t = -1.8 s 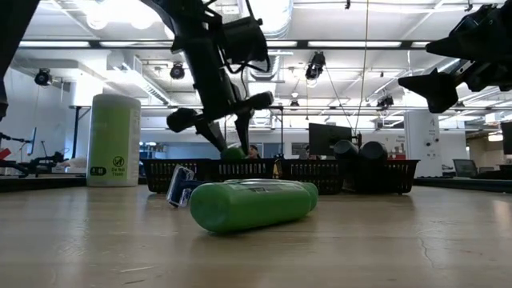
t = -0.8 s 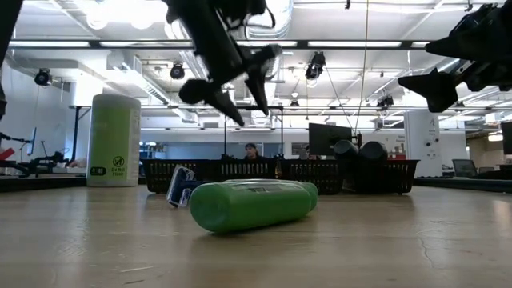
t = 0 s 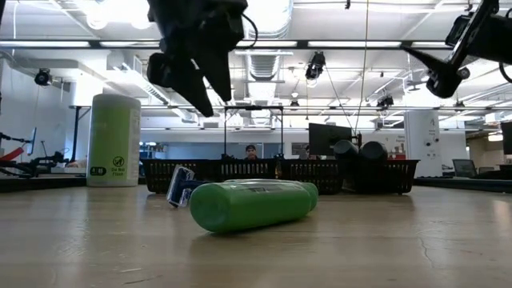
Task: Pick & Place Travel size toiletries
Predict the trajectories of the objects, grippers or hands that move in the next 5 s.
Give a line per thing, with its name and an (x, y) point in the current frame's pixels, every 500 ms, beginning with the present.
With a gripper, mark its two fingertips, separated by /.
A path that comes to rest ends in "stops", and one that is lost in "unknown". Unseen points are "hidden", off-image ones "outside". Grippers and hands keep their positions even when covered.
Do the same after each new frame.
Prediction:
blue razor: (200, 188) (200, 188) (200, 188) (200, 188) (200, 188) (200, 188) (211, 176) (232, 147) (254, 113) (275, 80) (296, 46)
blue razor: (200, 197) (200, 197) (200, 197) (200, 197) (200, 197) hidden (189, 194) stops
robot's left gripper: (211, 115)/(229, 102) (200, 107)/(215, 90) (201, 104)/(205, 89) (213, 139)/(207, 137) (214, 172)/(206, 175) (206, 192)/(197, 197) (201, 199)/(198, 202) (222, 158)/(222, 157) (276, 105)/(277, 103) (316, 44)/(317, 38) (313, 50)/(315, 44)
robot's right gripper: outside/(399, 47) outside/(401, 46) (403, 29)/(403, 89) (420, 77)/(425, 122) (424, 93)/(433, 135) (423, 94)/(433, 135) (420, 95)/(431, 135) (418, 93)/(429, 134) (356, 37)/(364, 88) (319, 15)/(324, 65) (305, 22)/(308, 64)

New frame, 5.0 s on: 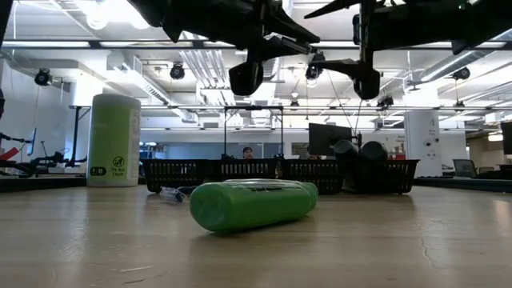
blue razor: (296, 46) (307, 62) (308, 67) (309, 75) (310, 103) (314, 135) (308, 150) hidden hidden hidden hidden
robot's left gripper: (313, 50)/(315, 44) (313, 68)/(315, 62) (314, 66)/(316, 61) (308, 77)/(315, 64) (286, 99)/(305, 71) (249, 74)/(267, 51) (237, 70)/(255, 47) (230, 77)/(248, 57) (234, 69)/(250, 49) (233, 71)/(247, 47) (220, 77)/(235, 44)
robot's right gripper: (305, 22)/(308, 64) (304, 39)/(307, 61) (303, 55)/(304, 57) (305, 69)/(306, 72) (310, 94)/(311, 96) (311, 124)/(312, 126) (298, 142)/(300, 143) (291, 142)/(302, 148) (311, 79)/(328, 89) (355, 34)/(370, 46) (341, 46)/(350, 60)

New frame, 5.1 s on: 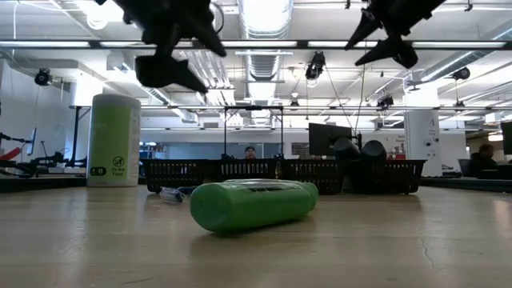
blue razor: (189, 194) (189, 194) (189, 194) (189, 194) (189, 194) (189, 194) (209, 174) (243, 140) (277, 106) (294, 85) (300, 73)
robot's left gripper: (209, 88)/(226, 55) (200, 127)/(225, 106) (227, 141)/(254, 135) (208, 160)/(226, 164) (194, 181)/(203, 193) (197, 196)/(205, 202) (204, 199)/(205, 200) (228, 154)/(230, 153) (288, 97)/(290, 94) (299, 76)/(302, 72) (300, 71)/(302, 67)
robot's right gripper: (345, 50)/(354, 64) (349, 59)/(358, 70) (349, 59)/(358, 71) (348, 58)/(359, 72) (350, 68)/(362, 84) (347, 66)/(360, 81) (348, 67)/(359, 81) (348, 66)/(358, 80) (343, 58)/(356, 77) (322, 50)/(335, 77) (297, 53)/(307, 77)

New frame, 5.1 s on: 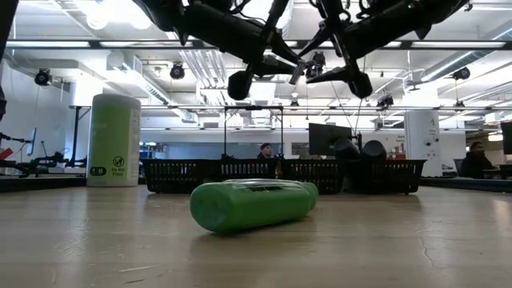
blue razor: (302, 70) (299, 74) (304, 110) (308, 143) (313, 152) (317, 151) (317, 151) (317, 150) (317, 152) hidden hidden
robot's left gripper: (300, 71)/(302, 68) (299, 74)/(301, 71) (283, 99)/(294, 86) (260, 97)/(276, 80) (255, 100)/(271, 84) (255, 100)/(270, 85) stops
robot's right gripper: (296, 59)/(306, 81) (299, 70)/(302, 77) (300, 95)/(302, 98) (300, 143)/(303, 146) (302, 144)/(307, 149) (297, 138)/(310, 151) (281, 114)/(294, 132) (288, 101)/(299, 115) (320, 121)/(321, 121) (294, 146)/(295, 146) (332, 133)/(334, 134)

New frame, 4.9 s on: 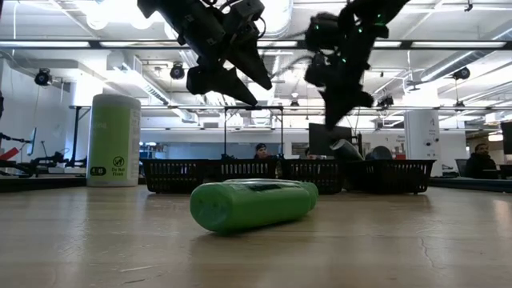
blue razor: hidden hidden hidden hidden hidden hidden hidden (293, 157) (321, 121) (300, 140) (300, 156)
robot's left gripper: (254, 102)/(268, 88) (254, 102)/(268, 88) (253, 102)/(267, 90) (254, 103)/(265, 90) (235, 158)/(232, 153) (242, 192)/(244, 198) (257, 210)/(258, 212) (286, 163)/(287, 163) (326, 111)/(328, 109) (287, 142)/(290, 140) (293, 158)/(296, 156)
robot's right gripper: (325, 128)/(326, 129) (326, 155)/(327, 155) (321, 156)/(321, 156) (319, 142)/(321, 143) (333, 102)/(341, 106) (361, 108)/(373, 114) (361, 104)/(371, 110) (357, 92)/(366, 97) (366, 71)/(372, 75) (371, 74)/(375, 76) (371, 76)/(377, 78)

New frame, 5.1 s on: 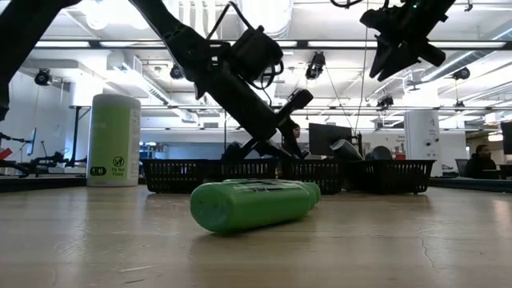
green bottle: (252, 206) (252, 206) (252, 206) (252, 206) (252, 206) (252, 206) (252, 206) (252, 206) (252, 204) (254, 203) (262, 207)
robot's left gripper: (293, 159)/(297, 156) (292, 153)/(304, 142) (305, 104)/(315, 90) (252, 129)/(259, 119) (240, 148)/(258, 136) (243, 140)/(262, 134) (238, 135)/(253, 128) (253, 131)/(265, 127) (245, 172)/(253, 169) (239, 197)/(260, 197) (246, 202)/(266, 206)
robot's right gripper: (371, 77)/(377, 80) (370, 77)/(379, 81) (369, 80)/(380, 87) (369, 82)/(381, 93) (371, 84)/(386, 98) (361, 78)/(382, 96) (361, 71)/(387, 95) (366, 67)/(387, 91) (376, 75)/(387, 93) (381, 87)/(391, 100) (383, 92)/(395, 105)

